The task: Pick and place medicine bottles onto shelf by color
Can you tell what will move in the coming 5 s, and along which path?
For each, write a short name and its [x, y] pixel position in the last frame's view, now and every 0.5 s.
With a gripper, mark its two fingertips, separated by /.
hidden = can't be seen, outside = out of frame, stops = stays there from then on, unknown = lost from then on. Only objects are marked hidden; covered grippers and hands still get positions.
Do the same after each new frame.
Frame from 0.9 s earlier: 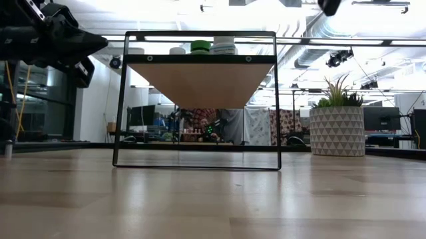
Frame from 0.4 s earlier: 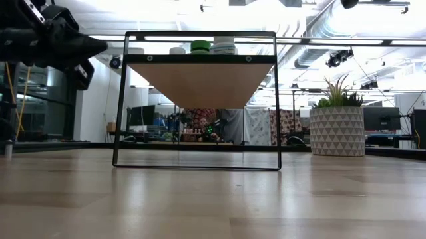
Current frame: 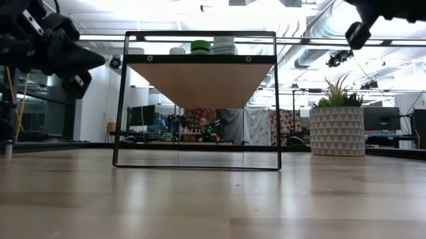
robot's right gripper: outside [333, 19]/[333, 19] [326, 65]/[326, 65] [330, 87]/[330, 87] stops

